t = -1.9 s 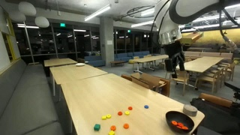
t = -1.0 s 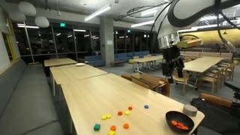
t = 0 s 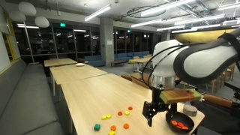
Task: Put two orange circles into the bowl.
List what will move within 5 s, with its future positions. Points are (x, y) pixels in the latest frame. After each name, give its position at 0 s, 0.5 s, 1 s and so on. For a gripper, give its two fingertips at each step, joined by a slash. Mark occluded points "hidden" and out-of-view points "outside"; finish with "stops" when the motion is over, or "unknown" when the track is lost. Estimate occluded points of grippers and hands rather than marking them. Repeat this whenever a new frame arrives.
gripper: (167, 121)/(150, 125) outside outside outside outside outside outside outside outside outside outside

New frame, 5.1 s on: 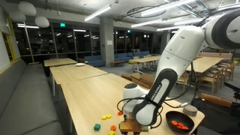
orange disc: hidden (137, 119) (150, 109) (161, 112) (172, 115) (178, 123) (179, 127) stops
gripper: outside (140, 118)/(134, 117) (153, 110)/(148, 109) (167, 109)/(162, 108) (177, 113)/(171, 112) (183, 119)/(173, 117) (181, 118)/(167, 115) (167, 117)/(153, 114) (156, 122)/(142, 120) (146, 124)/(133, 122) (139, 126)/(126, 124)

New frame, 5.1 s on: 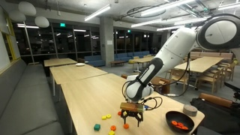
orange disc: (126, 126) (126, 126) (126, 126) (126, 126) (126, 126) (127, 126) (127, 126) (133, 119) (148, 110) (160, 108) (173, 112)
gripper: (138, 126)/(126, 124) (134, 127)/(122, 124) (133, 128)/(122, 125) (133, 128)/(121, 125) (133, 127)/(121, 126) (133, 127)/(123, 126) (130, 126)/(125, 125) (136, 118)/(131, 118) (151, 110)/(146, 110) (163, 107)/(157, 107) (177, 112)/(171, 112)

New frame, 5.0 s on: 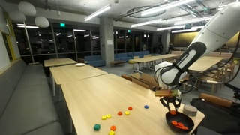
orange disc: (179, 127) (179, 127) (179, 127) (179, 127) (177, 126) (172, 126) (165, 129) (157, 132) (152, 133) hidden hidden
orange disc: (173, 112) (182, 119) (180, 123) (180, 123) (177, 123) (172, 122) (165, 126) (158, 129) (152, 132) (150, 133) hidden
black bowl: (180, 122) (180, 122) (180, 122) (180, 122) (177, 121) (172, 122) (166, 124) (160, 127) (154, 130) (149, 133) (143, 133)
gripper: (177, 112)/(171, 112) (187, 119)/(180, 118) (194, 121)/(180, 120) (188, 123)/(175, 120) (183, 126)/(171, 122) (177, 129)/(164, 124) (171, 133)/(158, 127) outside/(152, 132) outside outside outside

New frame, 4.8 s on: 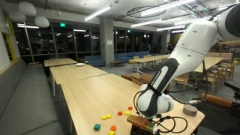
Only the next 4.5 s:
black bowl: (145, 133) (140, 133) (136, 133) stops
gripper: outside outside outside outside (152, 121)/(137, 122) (168, 94)/(153, 96) (185, 79)/(173, 80) (189, 77)/(179, 78) (190, 77)/(182, 79) (190, 77)/(182, 79)

